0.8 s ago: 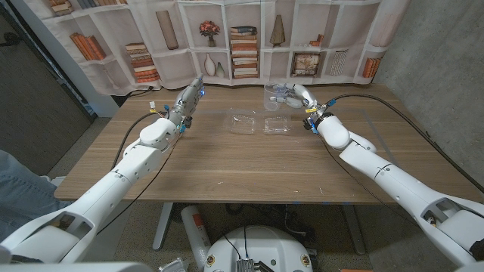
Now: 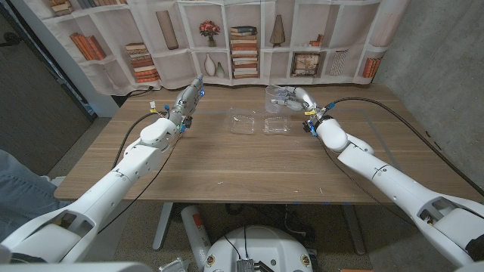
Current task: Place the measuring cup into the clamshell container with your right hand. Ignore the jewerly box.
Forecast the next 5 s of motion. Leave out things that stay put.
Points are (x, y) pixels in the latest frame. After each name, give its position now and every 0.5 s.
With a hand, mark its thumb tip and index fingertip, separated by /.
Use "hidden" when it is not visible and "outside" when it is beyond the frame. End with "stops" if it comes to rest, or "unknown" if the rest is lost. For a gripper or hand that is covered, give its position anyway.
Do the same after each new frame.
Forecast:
clear plastic measuring cup: (275, 99) (276, 103) (277, 106) (277, 108) (276, 110) stops
right robot hand: (271, 101)/(275, 90) (272, 105)/(278, 94) (273, 107)/(278, 97) (272, 111)/(277, 99) (271, 112)/(277, 101) (271, 114)/(276, 102) stops

